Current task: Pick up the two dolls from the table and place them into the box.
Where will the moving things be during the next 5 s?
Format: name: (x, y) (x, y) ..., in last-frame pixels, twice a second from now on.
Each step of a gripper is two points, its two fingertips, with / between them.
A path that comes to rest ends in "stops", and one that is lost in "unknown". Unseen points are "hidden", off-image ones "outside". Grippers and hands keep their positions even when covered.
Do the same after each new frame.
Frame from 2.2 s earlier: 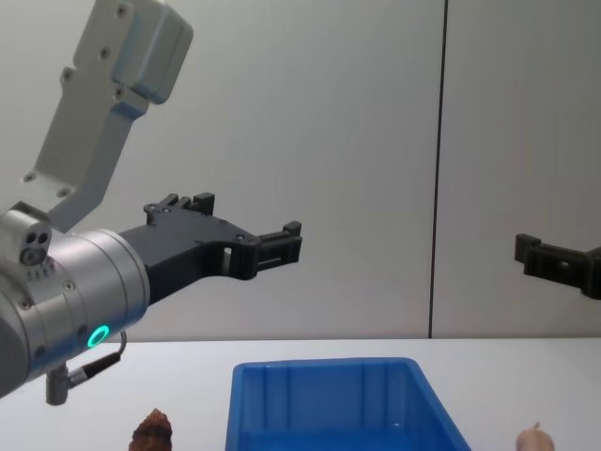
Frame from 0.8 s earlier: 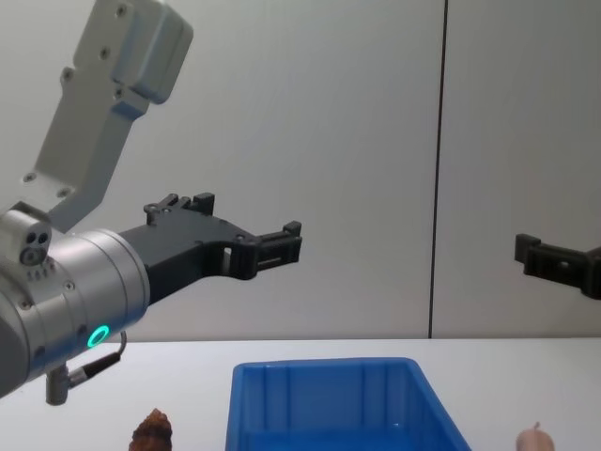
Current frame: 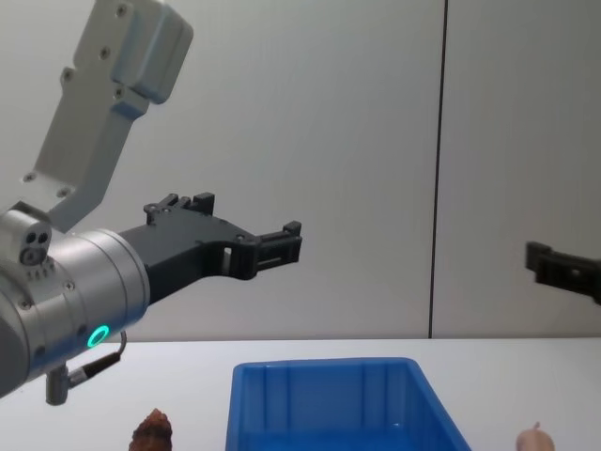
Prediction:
right gripper: (532, 256)/(599, 234) outside outside outside outside outside outside (598, 435)/(599, 430) (536, 339)/(554, 336) (470, 267)/(502, 264) (386, 287)/(427, 282)

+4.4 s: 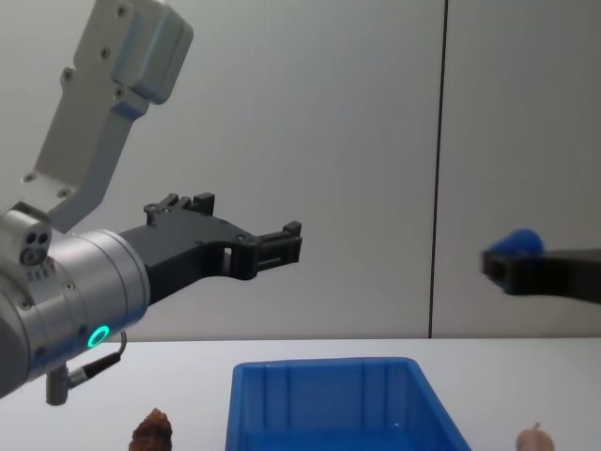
right gripper: (486, 263)/(516, 260) (403, 283)/(442, 278) (320, 303)/(368, 296) (293, 309)/(350, 301) (385, 311)/(447, 303) (476, 313)/(545, 304) (521, 365)/(588, 351) (517, 401)/(576, 386) (499, 432)/(550, 419) (487, 447)/(533, 440) (485, 449)/(525, 449)

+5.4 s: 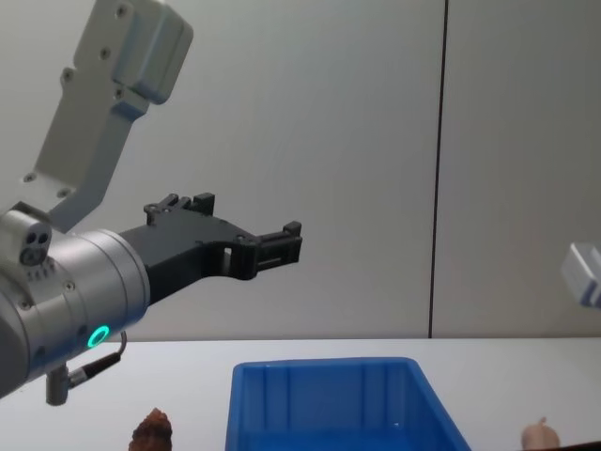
pink toy pig: (540, 443) (533, 442) (526, 406) (482, 312) (411, 265) (342, 426) (276, 445) stops
left gripper: (207, 201)/(294, 231) (207, 201)/(294, 231) (207, 201)/(294, 231) (207, 201)/(294, 231) (207, 201)/(294, 231) (207, 201)/(294, 231) (207, 201)/(294, 231) (207, 202)/(294, 232) (190, 235)/(275, 262) (149, 316)/(229, 335) (107, 396)/(183, 407)
right gripper: (501, 449)/(528, 449) (503, 449)/(529, 449) (495, 415)/(518, 407) (450, 314)/(475, 310) (377, 266)/(404, 270) (335, 306)/(388, 316) (322, 314)/(399, 331) (370, 274)/(452, 296) (449, 240)/(521, 264) (505, 228)/(552, 250) (560, 215)/(583, 236)

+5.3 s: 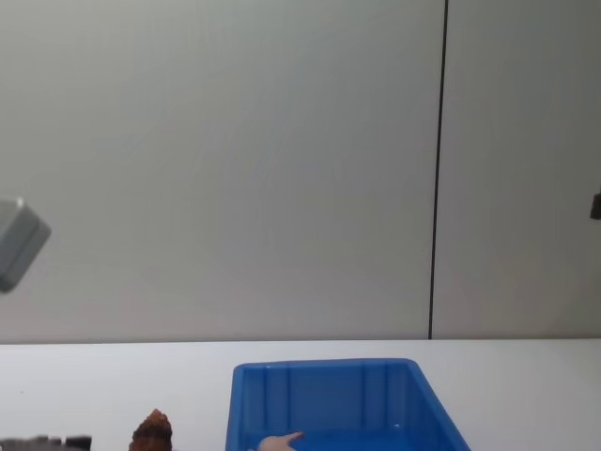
brown toy lion: (151, 439) (151, 439) (151, 439) (148, 437) (139, 413) (153, 339) (214, 261) (284, 269) (374, 392) (383, 425) (372, 429)
left gripper: (83, 444)/(155, 449) outside outside outside outside (142, 347)/(174, 358) (204, 271)/(236, 280) (277, 283)/(306, 290) (318, 317)/(362, 320) (296, 276)/(351, 282) (259, 217)/(325, 226)

